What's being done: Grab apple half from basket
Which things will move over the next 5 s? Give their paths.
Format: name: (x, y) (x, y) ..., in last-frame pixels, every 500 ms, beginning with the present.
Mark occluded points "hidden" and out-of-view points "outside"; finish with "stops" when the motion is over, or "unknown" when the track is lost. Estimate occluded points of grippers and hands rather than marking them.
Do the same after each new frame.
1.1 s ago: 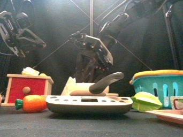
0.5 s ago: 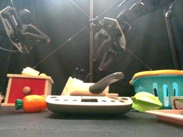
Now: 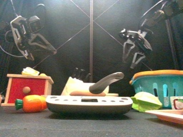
robot's left gripper: (46, 48) (49, 52) (50, 53) (50, 53) (50, 54) (49, 54) (49, 55) stops
robot's right gripper: (131, 59) (149, 73) (151, 83) (154, 92) (155, 95) (155, 98) (154, 99) (152, 89) (153, 87) (153, 89) (153, 96)

